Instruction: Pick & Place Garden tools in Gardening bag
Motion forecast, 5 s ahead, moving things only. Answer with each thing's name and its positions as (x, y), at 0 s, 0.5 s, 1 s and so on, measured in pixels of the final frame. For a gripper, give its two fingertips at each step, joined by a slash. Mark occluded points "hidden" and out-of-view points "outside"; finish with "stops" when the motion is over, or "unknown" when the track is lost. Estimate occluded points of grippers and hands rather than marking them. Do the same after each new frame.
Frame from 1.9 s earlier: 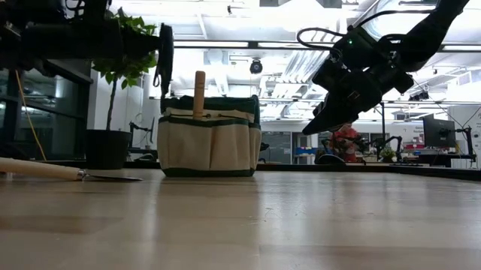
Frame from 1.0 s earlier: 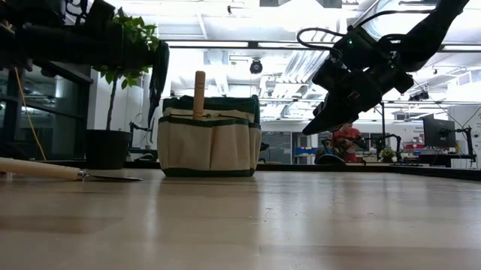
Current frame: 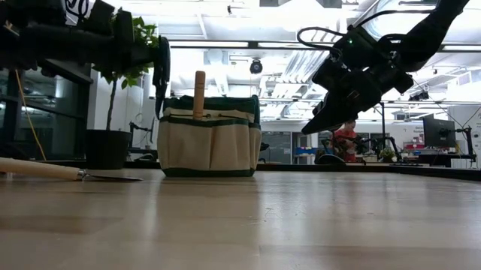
dark green pruning shears: (161, 77) (163, 81) (164, 84) (165, 84) (163, 79) (161, 75) (157, 72) (152, 71) (149, 69) (147, 69) (161, 84)
beige and green gardening bag: (209, 137) (209, 137) (209, 137) (209, 137) (209, 137) (210, 137) (207, 136) (204, 136) (203, 136) (198, 135) (202, 137)
garden tool with grooved wooden handle: (198, 114) (198, 114) (198, 114) (199, 114) (204, 113) (208, 112) stops
robot's left gripper: (161, 54)/(162, 53) (164, 59)/(165, 58) (162, 60)/(164, 58) (171, 59)/(171, 58) (172, 44)/(172, 44) (170, 44)/(170, 44) (161, 47)/(160, 47) (160, 43)/(159, 43) (154, 42)/(153, 42) (154, 44)/(153, 44) (167, 59)/(167, 59)
robot's right gripper: (302, 132)/(302, 132) (301, 130)/(301, 130) (301, 130)/(301, 130) (302, 131)/(302, 131) (304, 150)/(304, 150) (302, 158)/(302, 158) (302, 158)/(302, 158) (302, 158)/(302, 158) (302, 158)/(302, 158) (301, 156)/(301, 156) (299, 154)/(299, 155)

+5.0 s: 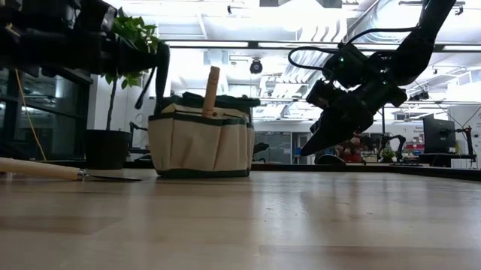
dark green pruning shears: (161, 84) (162, 91) (156, 98) (153, 100) (152, 99) (151, 101) (150, 102) (150, 107) stops
garden tool with grooved wooden handle: (208, 110) (206, 113) (205, 113) (200, 113) (199, 113) (192, 113) (189, 114) stops
robot's left gripper: (167, 59)/(167, 59) (170, 62)/(170, 62) (170, 60)/(170, 60) (168, 57)/(170, 56) (166, 54)/(169, 53) (169, 54)/(169, 54) (169, 53)/(169, 53) (167, 53)/(169, 52) (162, 37)/(166, 33) (160, 28)/(163, 23) (157, 36)/(157, 36)

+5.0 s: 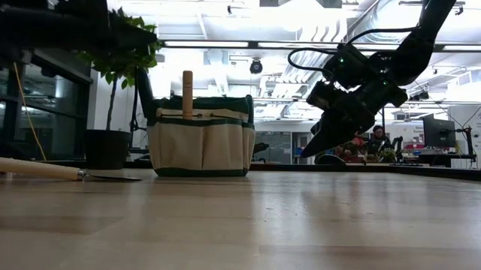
dark green pruning shears: (150, 109) (150, 109) (150, 109) (150, 109) (150, 109) (150, 109) (151, 110) (155, 117) (157, 127) stops
garden tool with grooved wooden handle: (188, 114) (188, 114) (188, 114) (188, 114) (188, 114) (188, 114) (188, 114) (189, 114) (191, 114) (196, 113) (198, 113)
robot's left gripper: (157, 36)/(157, 36) (142, 49)/(142, 49) (146, 56)/(146, 56) (147, 59)/(147, 59) (149, 35)/(149, 35) (129, 44)/(129, 44) (145, 93)/(145, 93) (154, 115)/(154, 115) (163, 107)/(163, 107) (174, 85)/(174, 85) (157, 81)/(157, 81)

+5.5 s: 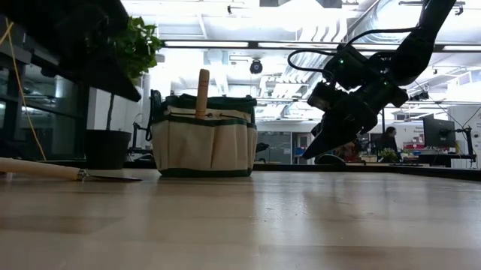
wooden-handled metal trowel: (66, 173) (66, 173) (66, 173) (66, 173) (66, 173) (66, 173) (66, 173) (66, 173) (67, 173) (87, 166) (120, 154)
robot's left gripper: (140, 97)/(140, 97) (75, 138)/(75, 138) (64, 144)/(61, 142) (16, 155)/(10, 154) outside (3, 165)/outside (12, 170)/outside (9, 178)/outside (5, 181)/outside (37, 158)/(33, 158) (78, 117)/(76, 114)
robot's right gripper: (303, 157)/(303, 157) (303, 157)/(303, 157) (303, 157)/(303, 157) (303, 157)/(303, 157) (303, 157)/(303, 157) (303, 157)/(303, 157) (303, 157)/(303, 157) (303, 157)/(303, 157) (303, 157)/(303, 157) (303, 157)/(303, 157) (296, 135)/(296, 135)

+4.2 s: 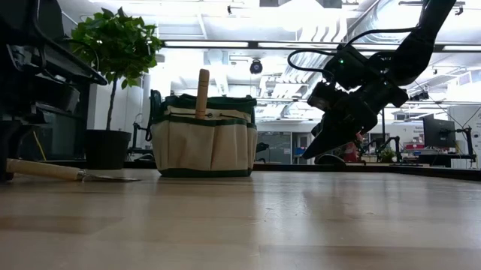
garden tool with grooved wooden handle: (201, 113) (201, 113) (201, 113) (202, 114) (206, 116) (210, 119) stops
wooden-handled metal trowel: (67, 173) (100, 161) (133, 150) (177, 137) (236, 122) (295, 107) (300, 105) (303, 105) (304, 106) (304, 107) (296, 123)
robot's left gripper: (5, 181)/outside (58, 133)/(55, 131) (79, 127)/(76, 125) (131, 165)/(130, 165) (237, 135)/(240, 135) (268, 126)/(272, 125) (275, 123)/(279, 122) (275, 123)/(280, 121) (276, 123)/(281, 121) (278, 123)/(282, 120) (278, 122)/(285, 119)
robot's right gripper: (303, 157)/(303, 157) (302, 155)/(302, 155) (292, 111)/(292, 111) (290, 91)/(285, 88) (292, 92)/(280, 78) (292, 118)/(280, 99) (289, 130)/(277, 109) (281, 111)/(276, 100) (284, 115)/(279, 106) (283, 116)/(280, 109) (284, 117)/(282, 112)

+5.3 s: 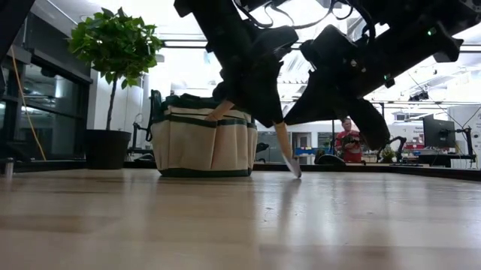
wooden-handled metal trowel: (286, 146) (280, 146) (272, 145) (274, 175) (275, 176) (276, 176) (276, 176) (276, 176) (276, 176) (279, 177) (283, 177)
robot's left gripper: (272, 125)/(280, 122) (270, 126)/(278, 123) (279, 121)/(280, 120) (278, 121)/(279, 121) (259, 130)/(259, 129) (216, 88)/(217, 88) (179, 66)/(179, 66) (143, 33)/(143, 33) (128, 56)/(128, 56) (120, 74)/(120, 73) (122, 67)/(122, 67)
robot's right gripper: (285, 122)/(285, 121) (284, 126)/(284, 126) (287, 133)/(287, 133) (288, 135)/(288, 135) (304, 159)/(288, 145) (294, 147)/(273, 129) (308, 172)/(283, 162) (292, 168)/(267, 157) (289, 188)/(263, 178) (291, 190)/(279, 186) (292, 190)/(284, 188)

